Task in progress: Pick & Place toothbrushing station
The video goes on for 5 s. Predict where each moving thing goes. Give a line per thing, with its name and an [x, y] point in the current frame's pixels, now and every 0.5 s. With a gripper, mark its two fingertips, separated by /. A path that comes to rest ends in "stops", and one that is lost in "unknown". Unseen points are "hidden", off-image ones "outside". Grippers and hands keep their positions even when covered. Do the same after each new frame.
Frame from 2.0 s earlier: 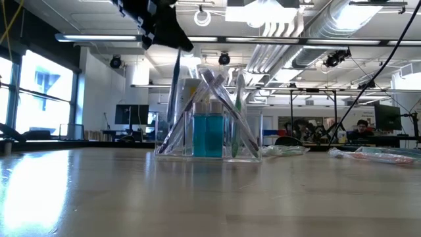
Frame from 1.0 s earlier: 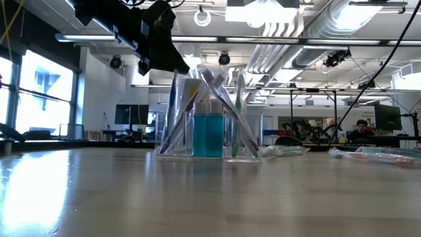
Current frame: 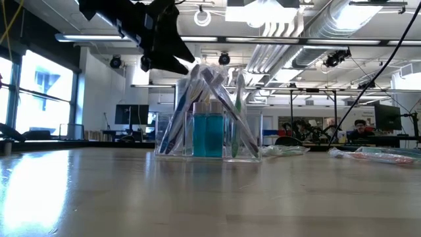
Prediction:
green wrapped toothbrush: [176, 152] [176, 152] [176, 152] [176, 152] [176, 152] [176, 152] [161, 150] [152, 91] [138, 20] [145, 7] [189, 6]
robot's left gripper: [189, 69]/[194, 58] [167, 60]/[170, 59] [164, 104]/[159, 104] [177, 127]/[172, 128] [171, 148]/[166, 149] [162, 155]/[158, 155] [140, 157]/[140, 157] [132, 94]/[132, 94] [120, 24]/[120, 24] [130, 2]/[130, 3] outside
robot's right gripper: outside outside outside outside outside outside outside outside outside outside/[249, 19] outside/[228, 20]

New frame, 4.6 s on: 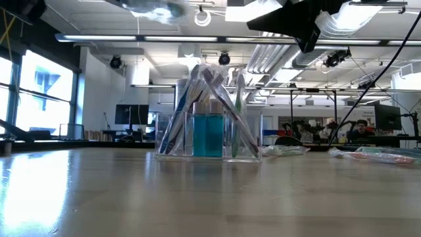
green wrapped toothbrush: [148, 7] [200, 5] [251, 3] [293, 1] hidden [258, 10] [264, 16] [271, 39] [266, 45] [263, 39] [257, 27]
robot's left gripper: [138, 2]/[136, 5] outside outside outside outside outside outside/[218, 1] [218, 1]/[218, 2] outside/[214, 3] outside outside
robot's right gripper: outside/[248, 23] outside/[228, 20] outside/[227, 15] outside/[227, 16] outside/[223, 12] outside/[224, 8] outside/[219, 14] [211, 9]/[211, 16] [212, 15]/[212, 17] [224, 16]/[224, 17] outside

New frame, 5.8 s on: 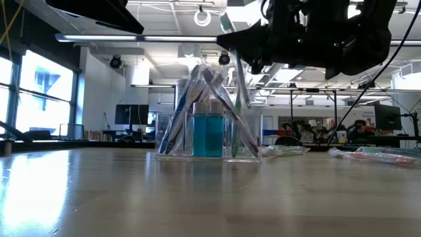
green wrapped toothbrush: [237, 61] [238, 75] [239, 86] [241, 103] stops
orange wrapped toothbrush: [372, 156] [372, 156] [372, 156] [372, 156] [372, 156] [372, 156] [372, 156] [372, 156] [366, 152] [357, 144] [347, 137]
robot's left gripper: [143, 28]/[128, 21] [133, 25]/[110, 14] [132, 25]/[108, 13] [130, 24]/[104, 12] [129, 26]/[103, 14] [120, 31]/[88, 18] [121, 29]/[88, 18] [121, 29]/[89, 17] [120, 30]/[89, 16] [120, 31]/[89, 17] [127, 25]/[98, 6]
robot's right gripper: [217, 39]/[217, 39] [216, 53]/[216, 54] [216, 52]/[215, 57] [215, 53]/[217, 61] [222, 27]/[227, 32] [276, 54]/[282, 55] [327, 121]/[335, 120] [336, 134]/[349, 134] [338, 151]/[351, 149] [336, 162]/[341, 161] [316, 147]/[317, 147]

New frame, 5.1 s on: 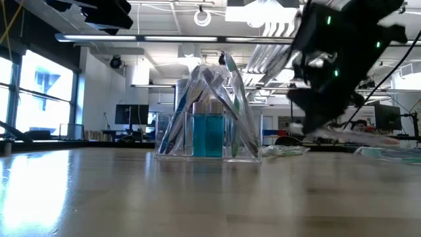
orange wrapped toothbrush: [345, 136] hidden hidden hidden [262, 7] [261, 8] [261, 10] [259, 10] [248, 12] [228, 17] [196, 28]
robot's left gripper: [130, 23]/[101, 3] [171, 23]/[154, 6] outside outside outside outside outside outside outside outside [175, 20]/[175, 18]
robot's right gripper: [306, 135]/[307, 135] outside outside outside outside outside outside outside outside outside outside

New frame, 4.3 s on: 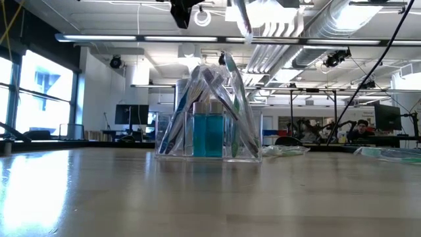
orange wrapped toothbrush: [241, 13] [209, 24] [176, 34] [169, 55] [170, 64] [176, 84] [181, 96] [184, 97] [186, 103] stops
robot's left gripper: outside [195, 8]/[195, 6] [163, 37]/[162, 35] [174, 63]/[173, 61] [176, 63]/[176, 62] [184, 87]/[184, 86] [184, 114]/[184, 112] [188, 110]/[191, 103] [189, 107]/[192, 97] [118, 79]/[113, 67] outside

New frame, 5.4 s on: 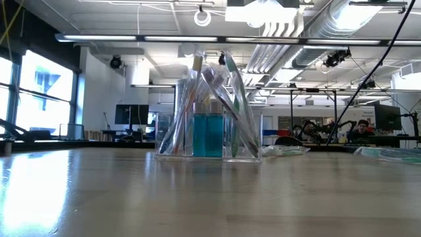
black wrapped toothbrush: hidden hidden hidden hidden hidden [103, 38] [211, 22] [261, 24] [270, 26] [239, 54] [251, 47]
robot's left gripper: outside outside outside outside outside [136, 24]/[134, 25] [203, 1]/[202, 3] outside outside outside/[225, 2] [144, 1]/[115, 15]
robot's right gripper: outside outside outside outside outside/[224, 0] outside/[201, 4] outside outside outside outside outside

